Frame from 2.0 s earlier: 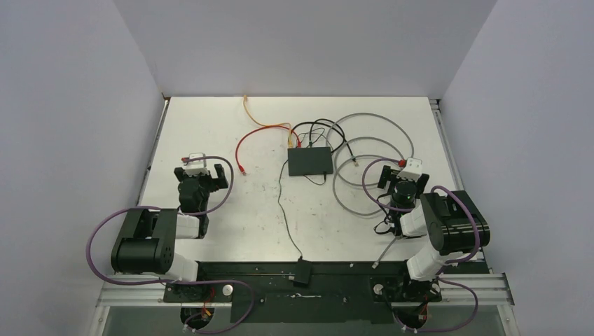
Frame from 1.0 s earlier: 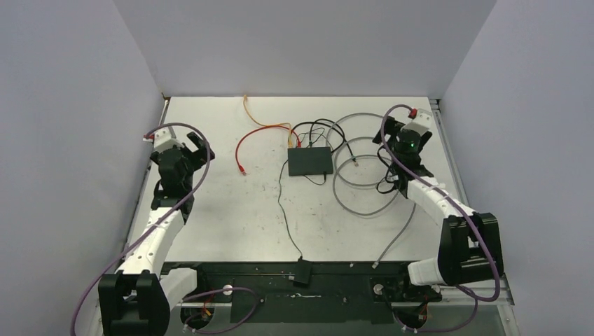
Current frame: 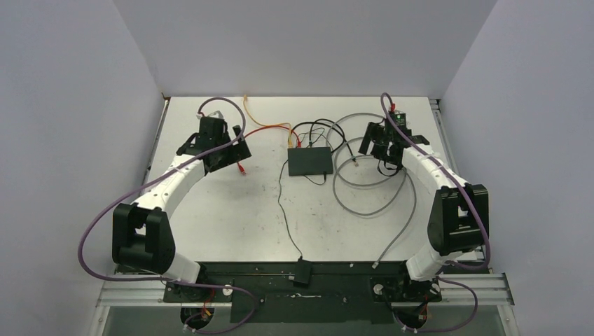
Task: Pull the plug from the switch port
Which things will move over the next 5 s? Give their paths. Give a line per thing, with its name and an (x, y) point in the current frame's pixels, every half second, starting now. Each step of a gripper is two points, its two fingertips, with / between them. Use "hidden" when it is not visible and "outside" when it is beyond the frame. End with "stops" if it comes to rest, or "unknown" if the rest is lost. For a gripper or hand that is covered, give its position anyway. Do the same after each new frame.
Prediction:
yellow network cable: (268, 123) (268, 123) (268, 123) (268, 123) (268, 123) (268, 123) (270, 122) (288, 120) (314, 121) (322, 124) (320, 126)
red network cable: (263, 140) (263, 140) (263, 140) (263, 140) (263, 140) (264, 139) (268, 138) (285, 134) (307, 131) (314, 130) (313, 128)
black network cable: (325, 136) (325, 136) (325, 136) (325, 136) (325, 136) (326, 136) (329, 136) (339, 144) (349, 157) (352, 168) (352, 170)
long grey network cable: (371, 174) (371, 174) (371, 174) (371, 174) (371, 174) (371, 174) (372, 175) (381, 182) (387, 193) (389, 201) (389, 204)
robot's left gripper: (224, 165)/(249, 155) (252, 170)/(274, 161) (275, 162)/(289, 152) (276, 164)/(290, 155) (264, 166)/(282, 158) (287, 171)/(298, 164) (293, 177)/(302, 169) (292, 172)/(301, 163) (295, 160)/(303, 151) (293, 162)/(306, 151) (292, 157)/(306, 146)
robot's right gripper: (361, 152)/(385, 159) (322, 155)/(344, 160) (314, 154)/(333, 159) (308, 159)/(323, 163) (298, 158)/(318, 159) (311, 141)/(329, 142) (314, 147)/(326, 148) (324, 156)/(335, 159) (327, 163)/(337, 167) (324, 169)/(338, 175) (325, 170)/(343, 176)

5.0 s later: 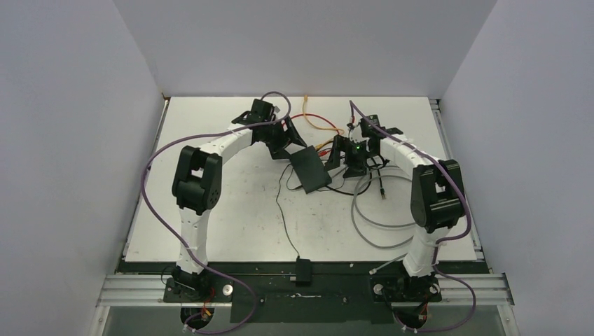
yellow network cable: (320, 126) (320, 126) (320, 126) (320, 126) (320, 126) (320, 126) (318, 126) (319, 125) (325, 123) (330, 122) (333, 122)
red network cable: (313, 128) (313, 128) (313, 128) (313, 128) (313, 128) (313, 128) (315, 126) (316, 125) (325, 124) (330, 125) (332, 126)
robot's left gripper: (292, 157)/(306, 147) (288, 170)/(301, 160) (292, 173)/(302, 163) (294, 170)/(303, 161) (293, 169)/(302, 160) (291, 168)/(300, 159) (285, 168)/(297, 157) (274, 160)/(289, 149) (249, 133)/(271, 135) (258, 140)/(276, 161) (290, 173)/(295, 200)
robot's right gripper: (325, 170)/(343, 176) (322, 161)/(339, 167) (315, 167)/(329, 172) (310, 171)/(327, 173) (307, 168)/(321, 172) (311, 169)/(319, 172) (309, 168)/(316, 171) (314, 166)/(319, 169) (319, 160)/(324, 163) (324, 158)/(329, 161) (324, 160)/(330, 163)

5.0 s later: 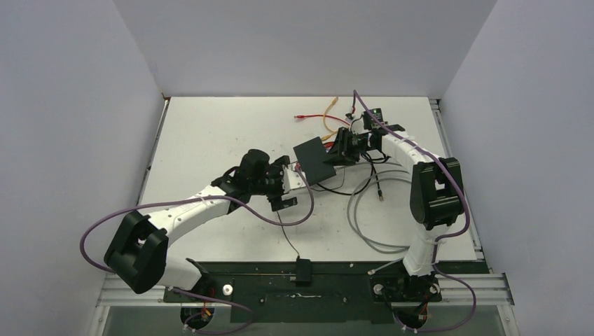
black network switch: (315, 161) (316, 163) (316, 163) (316, 162) (316, 161) (314, 162) (315, 161) (320, 160) (321, 159) (329, 156) (332, 154)
yellow network cable: (333, 123) (334, 124) (334, 124) (334, 124) (336, 123) (335, 124) (336, 124) (340, 123) (341, 122) (349, 121) (354, 120)
red network cable: (332, 126) (333, 127) (333, 127) (333, 127) (336, 126) (334, 126) (337, 126) (342, 125) (343, 125) (352, 123) (356, 123)
thin black power cord: (299, 190) (299, 191) (299, 191) (299, 191) (299, 190) (297, 191) (296, 191) (293, 190) (287, 187) (276, 186) (272, 186)
robot's left gripper: (289, 174)/(294, 201) (294, 173)/(298, 193) (300, 171)/(304, 187) (299, 173)/(303, 185) (302, 178)/(303, 180) (299, 180)/(299, 182) (293, 181)/(293, 183) (283, 184)/(284, 186) (254, 171)/(255, 172) (197, 151)/(199, 152) (162, 157)/(165, 157)
robot's right gripper: (324, 160)/(330, 163) (326, 163)/(331, 166) (325, 163)/(331, 165) (326, 162)/(331, 165) (327, 160)/(332, 163) (325, 161)/(330, 165) (325, 161)/(330, 164) (329, 160)/(334, 163) (331, 159)/(336, 162) (340, 154)/(345, 158) (343, 154)/(347, 158)

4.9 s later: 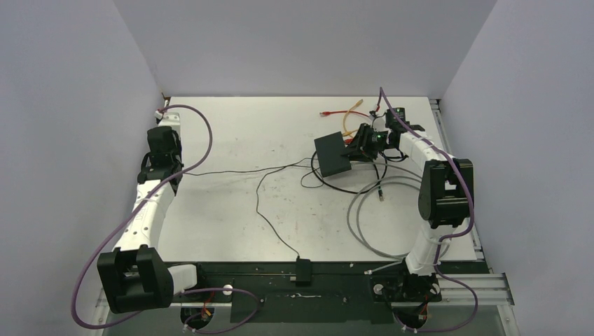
black network switch: (332, 154) (332, 154) (332, 154) (327, 152) (322, 149) (318, 147) (316, 144) (316, 144) (303, 142) (281, 137) (283, 151)
yellow network cable: (354, 120) (354, 120) (354, 120) (352, 119) (351, 117) (349, 117) (347, 117) (346, 117) (333, 115) (313, 112) (323, 131)
red network cable: (356, 123) (356, 123) (356, 123) (354, 122) (351, 121) (349, 120) (344, 120) (343, 121) (328, 117) (311, 117) (325, 134)
black network cable: (354, 170) (355, 170) (355, 170) (355, 169) (354, 168) (353, 167) (351, 166) (351, 167) (340, 166) (320, 162) (323, 170)
long grey network cable: (389, 213) (389, 213) (389, 213) (388, 213) (387, 213) (386, 213) (385, 213) (385, 213) (383, 211) (368, 205) (365, 214)
robot's left gripper: (164, 157)/(166, 157) (152, 158)/(183, 155) (184, 150)/(211, 146) (255, 149)/(269, 141) (296, 155)/(301, 142) (310, 155)/(314, 141) (318, 149)/(318, 145) (318, 149)/(318, 145) (305, 147)/(306, 143) (282, 142)/(284, 139) (284, 157)/(284, 157)
robot's right gripper: (343, 154)/(347, 157) (343, 154)/(347, 158) (342, 154)/(346, 158) (336, 155)/(341, 159) (333, 150)/(337, 154) (330, 148)/(333, 152) (326, 146)/(329, 149) (324, 144)/(332, 152) (326, 140)/(340, 148) (330, 120)/(347, 123) (332, 114)/(349, 117)

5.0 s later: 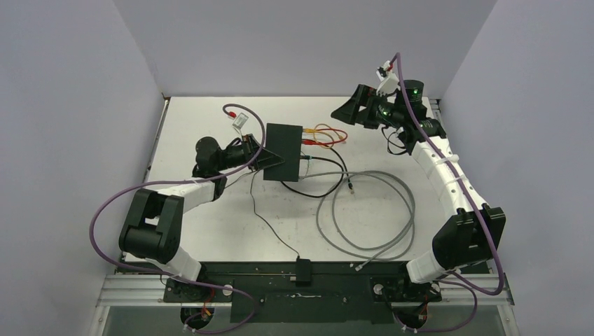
black network switch: (283, 152) (283, 154) (285, 154) (285, 154) (285, 154) (284, 155) (280, 153) (280, 153) (286, 158) (289, 163) (286, 166)
yellow network cable: (324, 133) (329, 137) (334, 138) (335, 139) (338, 140) (337, 141) (336, 143) (340, 143) (340, 134) (343, 127) (352, 122)
red network cable: (326, 136) (331, 136) (334, 138) (335, 140) (338, 141) (338, 141) (336, 143) (338, 143) (339, 146) (337, 148) (330, 149)
robot's left gripper: (284, 158)/(284, 158) (286, 160)/(286, 162) (287, 159)/(286, 162) (287, 159)/(286, 162) (287, 159)/(286, 162) (286, 160)/(285, 162) (282, 158)/(282, 160) (281, 157)/(281, 159) (284, 161)/(284, 163) (291, 168)/(291, 171) (288, 174)/(289, 177)
robot's right gripper: (332, 115)/(349, 118) (318, 124)/(329, 121) (310, 134)/(315, 129) (306, 135)/(308, 132) (307, 134)/(307, 133) (307, 135)/(307, 134) (312, 135)/(313, 134) (314, 134)/(314, 134) (313, 119)/(315, 118) (314, 94)/(316, 94) (329, 76)/(330, 76)

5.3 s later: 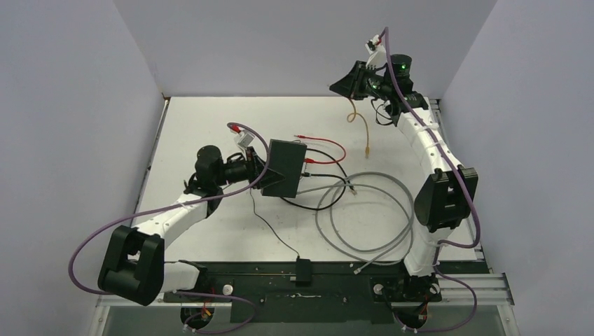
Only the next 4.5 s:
black network switch: (284, 168) (275, 165) (272, 165) (271, 163) (272, 163) (273, 166) (277, 164) stops
yellow network cable: (357, 119) (379, 117) (377, 115) (370, 117) (365, 125) (364, 127) (364, 127) (364, 127) (364, 127) (372, 129)
red network cable: (325, 149) (309, 141) (307, 140) (307, 138) (307, 140) (307, 143) (313, 143) (326, 142) (329, 143) (330, 144)
robot's left gripper: (283, 173)/(285, 176) (272, 169)/(275, 171) (271, 170)/(274, 172) (272, 167)/(274, 169) (273, 167)/(275, 169) (274, 169)/(277, 171) (278, 168)/(280, 169) (283, 166)/(283, 167) stops
robot's right gripper: (332, 87)/(334, 87) (347, 80)/(349, 81) (345, 84)/(347, 84) (338, 98)/(341, 99) (336, 93)/(352, 98) (334, 98)/(350, 104) (327, 118)/(340, 123) (309, 134)/(317, 135) (306, 142)/(312, 141) (302, 151)/(306, 149)

